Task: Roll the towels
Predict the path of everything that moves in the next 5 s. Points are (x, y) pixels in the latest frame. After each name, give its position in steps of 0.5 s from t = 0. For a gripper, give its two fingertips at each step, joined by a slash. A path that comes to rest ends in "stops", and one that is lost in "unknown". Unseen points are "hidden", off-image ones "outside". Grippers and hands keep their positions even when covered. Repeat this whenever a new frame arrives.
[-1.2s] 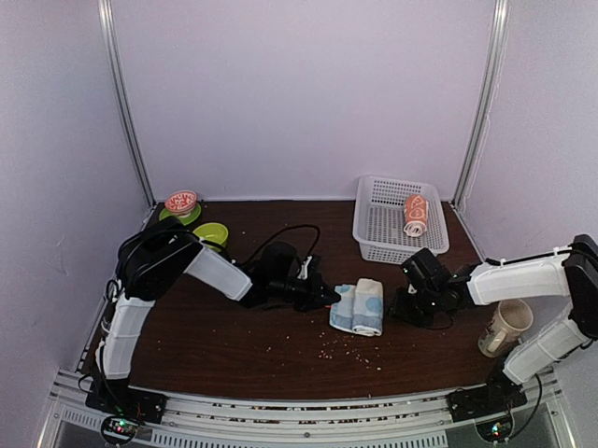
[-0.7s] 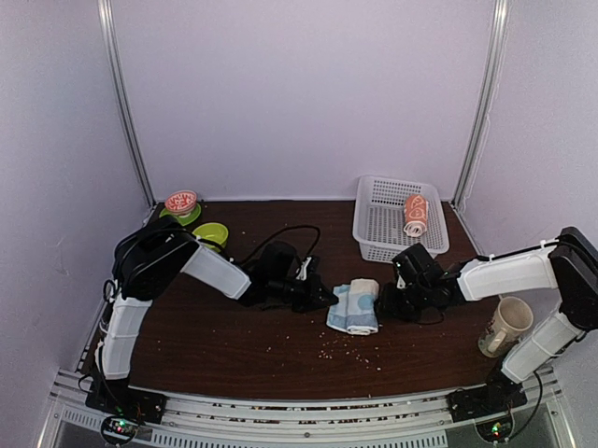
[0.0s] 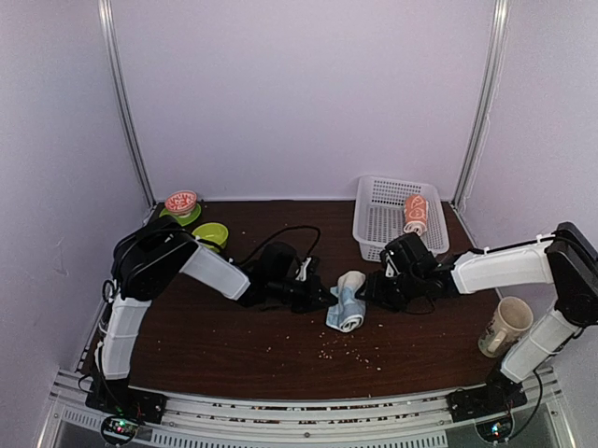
blue and white towel: (348, 301) (340, 301) (337, 303) (337, 303) (338, 304) (338, 303) (337, 302) stops
robot's left gripper: (336, 304)/(336, 303) (329, 310)/(330, 310) (308, 315)/(309, 314) (337, 284)/(337, 284) (341, 289)/(342, 289) (341, 288)/(342, 288) (341, 288)/(342, 288) (334, 286)/(340, 280) (328, 276)/(334, 270) (290, 273)/(296, 268) (273, 292)/(280, 287)
robot's right gripper: (356, 296)/(370, 302) (339, 297)/(356, 302) (337, 302)/(354, 307) (337, 302)/(354, 306) (339, 302)/(357, 306) (337, 319)/(356, 321) (340, 315)/(362, 317) (340, 296)/(366, 300) (337, 293)/(365, 299) (325, 295)/(354, 301) (327, 300)/(345, 302)

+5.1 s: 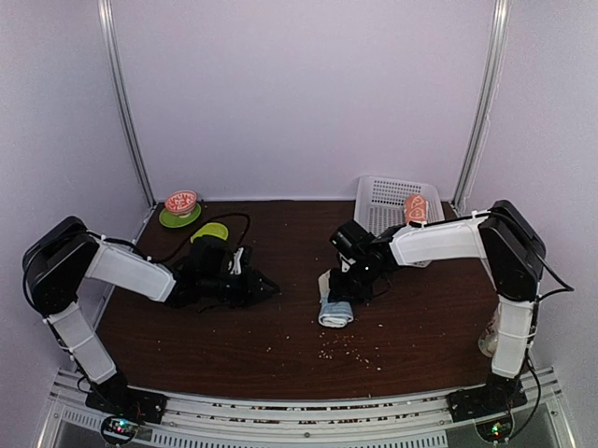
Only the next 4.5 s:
blue and white towel: (335, 299) (354, 249) (399, 191) (389, 211) (371, 245) (357, 266) (364, 223) (362, 242) stops
white plastic basket: (399, 222) (399, 222) (399, 222) (397, 225) (388, 243) (380, 259) stops
rolled orange towel: (416, 216) (416, 216) (416, 216) (416, 216) hidden hidden (392, 248) stops
robot's right gripper: (330, 300)/(340, 302) (351, 238)/(357, 240) (396, 185)/(402, 187) (390, 202)/(395, 204) (370, 243)/(375, 246) (354, 278)/(360, 280) (360, 223)/(366, 225) (360, 238)/(366, 239) (361, 240)/(379, 240) (366, 220)/(387, 222)

